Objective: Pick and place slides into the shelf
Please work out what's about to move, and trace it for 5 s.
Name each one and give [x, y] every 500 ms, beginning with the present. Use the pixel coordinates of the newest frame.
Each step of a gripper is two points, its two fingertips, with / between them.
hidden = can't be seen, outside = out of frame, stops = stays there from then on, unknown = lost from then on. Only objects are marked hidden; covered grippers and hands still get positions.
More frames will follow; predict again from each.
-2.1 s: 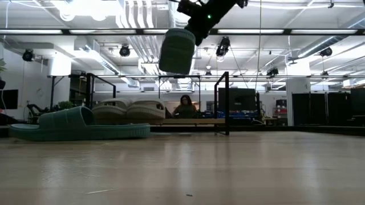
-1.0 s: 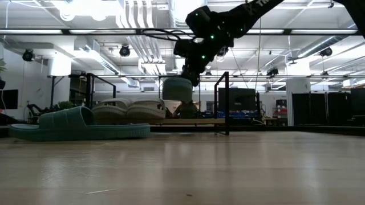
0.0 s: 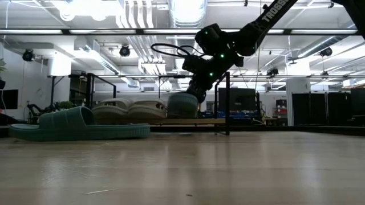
green slide sandal: [183, 105] [179, 101] [174, 103] [167, 105] [165, 106] [164, 107] stops
wooden shelf with black frame: [159, 108] [158, 108] [155, 108] [144, 108] stops
beige slide sandal: [111, 109] [110, 109] [105, 109] [96, 109] stops
beige slide sandal: [147, 109] [145, 108] [139, 109] [128, 109] stops
robot's left gripper: outside outside outside outside outside outside outside outside outside outside [65, 33]/[65, 16]
robot's right gripper: [186, 96]/[186, 96] [181, 89]/[181, 89] [173, 95]/[173, 95] [171, 95]/[171, 95] [171, 96]/[171, 96] [168, 99]/[169, 99] [170, 103]/[172, 100] [170, 97]/[173, 95] [159, 60]/[164, 63] [153, 41]/[157, 47] [152, 39]/[155, 45]

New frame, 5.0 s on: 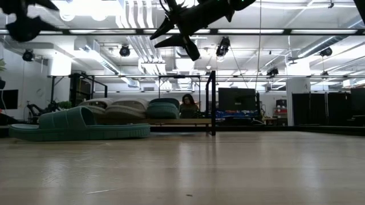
green slide sandal: [79, 126] [79, 126] [79, 126] [79, 126] [79, 126] [79, 126] [81, 127] [83, 127] [85, 124] [90, 114] [104, 83]
robot's left gripper: [65, 33]/[65, 16] [39, 75]/[56, 62] [74, 57]/[88, 41] [70, 57]/[88, 46] [43, 71]/[64, 68] [37, 97]/[59, 93] [43, 113]/[66, 105] [51, 125]/[72, 113] [64, 124]/[72, 117] [71, 104]/[71, 104] [87, 65]/[87, 65]
robot's right gripper: [152, 39]/[155, 45] [152, 40]/[155, 45] [153, 41]/[156, 45] [163, 40]/[165, 45] [172, 27]/[174, 32] [177, 24]/[179, 28] [179, 19]/[181, 23] [179, 18]/[181, 22] [179, 18]/[181, 22] [180, 15]/[182, 19] [184, 7]/[185, 11]

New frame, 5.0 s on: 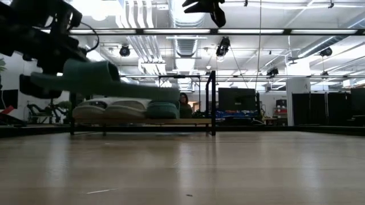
green slide sandal: [104, 83] [117, 24] [125, 7] [131, 1] [139, 0] [147, 0] hidden hidden hidden [162, 0] [165, 0]
robot's left gripper: [87, 65]/[87, 65] [97, 10]/[97, 10] outside outside outside outside outside outside outside outside outside
robot's right gripper: [184, 7]/[185, 11] outside outside outside outside outside outside outside outside outside outside

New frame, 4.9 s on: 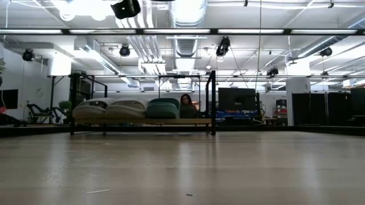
green slide sandal: [163, 0] [173, 0] [180, 3] [184, 19] [181, 50] [185, 67] [189, 80] [192, 85] [193, 90] [194, 92] [194, 94]
robot's right gripper: outside outside outside [190, 16]/[190, 16] [190, 44]/[190, 44] [191, 58]/[191, 58] [194, 69]/[194, 69] [197, 76]/[197, 76] [197, 80]/[197, 80] [199, 85]/[199, 85] [197, 94]/[197, 94]

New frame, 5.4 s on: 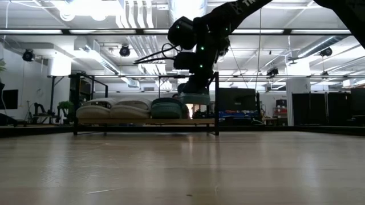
green slide sandal: [194, 95] [197, 97] [197, 99] [196, 102] [199, 107] stops
robot's right gripper: [198, 88]/[198, 88] [199, 86]/[199, 86] [199, 91]/[199, 91] [198, 95]/[198, 95] [197, 95]/[200, 90] [189, 59]/[194, 58] outside outside outside [269, 2]/[269, 2] [301, 16]/[301, 16]

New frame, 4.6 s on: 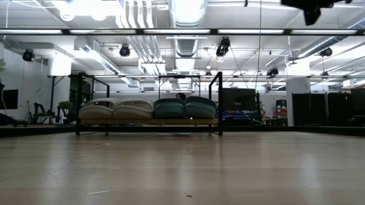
robot's left gripper: outside outside outside outside [110, 47]/[112, 43] [86, 40]/[86, 35] [87, 47]/[87, 41] [97, 72]/[97, 69] [83, 54]/[76, 45] [95, 69]/[92, 66] [92, 70]/[92, 70]
robot's right gripper: [279, 3]/[279, 3] [301, 24]/[301, 24] [289, 45]/[289, 45] [286, 48]/[286, 48] [286, 48]/[286, 48] [285, 48]/[285, 48] [284, 49]/[284, 49] [283, 50]/[283, 50] [281, 52]/[281, 52] [282, 54]/[282, 54] [281, 60]/[281, 60]

